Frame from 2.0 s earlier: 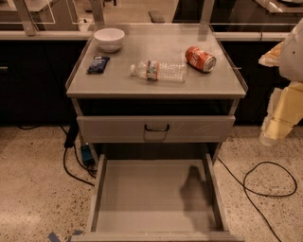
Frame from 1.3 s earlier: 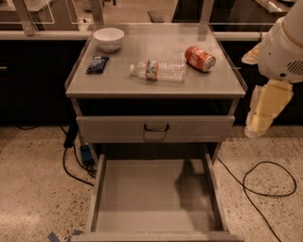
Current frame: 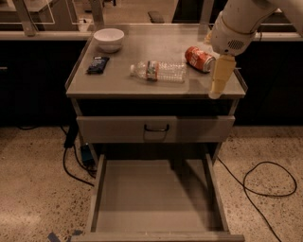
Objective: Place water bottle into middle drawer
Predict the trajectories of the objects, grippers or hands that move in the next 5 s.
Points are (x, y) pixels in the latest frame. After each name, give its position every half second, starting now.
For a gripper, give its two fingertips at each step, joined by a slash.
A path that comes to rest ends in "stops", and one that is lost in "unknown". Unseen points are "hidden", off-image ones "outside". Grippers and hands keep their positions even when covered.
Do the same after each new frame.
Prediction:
clear plastic water bottle: (160, 71) (160, 71) (160, 71) (160, 71) (160, 71) (160, 72) (159, 73) (158, 71) (158, 71) (161, 69) (174, 62)
robot gripper with yellow fingers: (214, 96)/(205, 41) (203, 93)/(192, 42) (191, 88)/(178, 43) (184, 90)/(171, 48) (176, 91)/(165, 53) (170, 91)/(161, 58) (168, 89)/(162, 62) (165, 82)/(162, 63) (165, 81)/(162, 63) (170, 80)/(165, 59) (184, 75)/(176, 50)

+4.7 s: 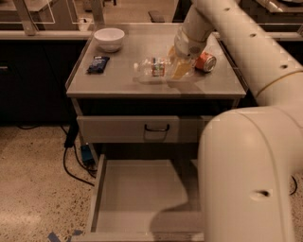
clear plastic water bottle: (165, 67) (178, 59) (181, 58) (182, 64) (188, 89) (190, 118) (188, 130) (184, 138) (182, 151) (180, 161) (180, 168)
robot gripper with yellow fingers: (174, 78)/(169, 56) (188, 73)/(179, 47) (192, 73)/(181, 45) (192, 80)/(183, 51) (197, 104)/(187, 78) (198, 132)/(188, 108) (197, 143)/(186, 121) (193, 151)/(183, 129) (190, 163)/(181, 142) (188, 173)/(180, 154) (188, 179)/(180, 160)

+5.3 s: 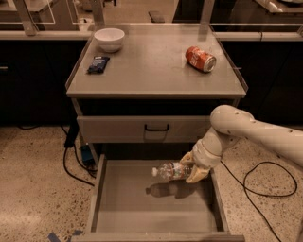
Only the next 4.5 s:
clear plastic water bottle: (180, 171) (173, 182) (165, 190) (168, 191) (169, 195) (165, 194) (164, 194) (164, 194) (165, 197) (166, 201)
robot gripper with yellow fingers: (188, 181)/(180, 163) (182, 192)/(174, 173) (174, 199)/(168, 181) (178, 200)/(171, 182) (179, 204)/(172, 186) (175, 203)/(169, 186) (173, 203)/(168, 186) (173, 203)/(168, 186) (175, 208)/(168, 183) (179, 215)/(168, 180)

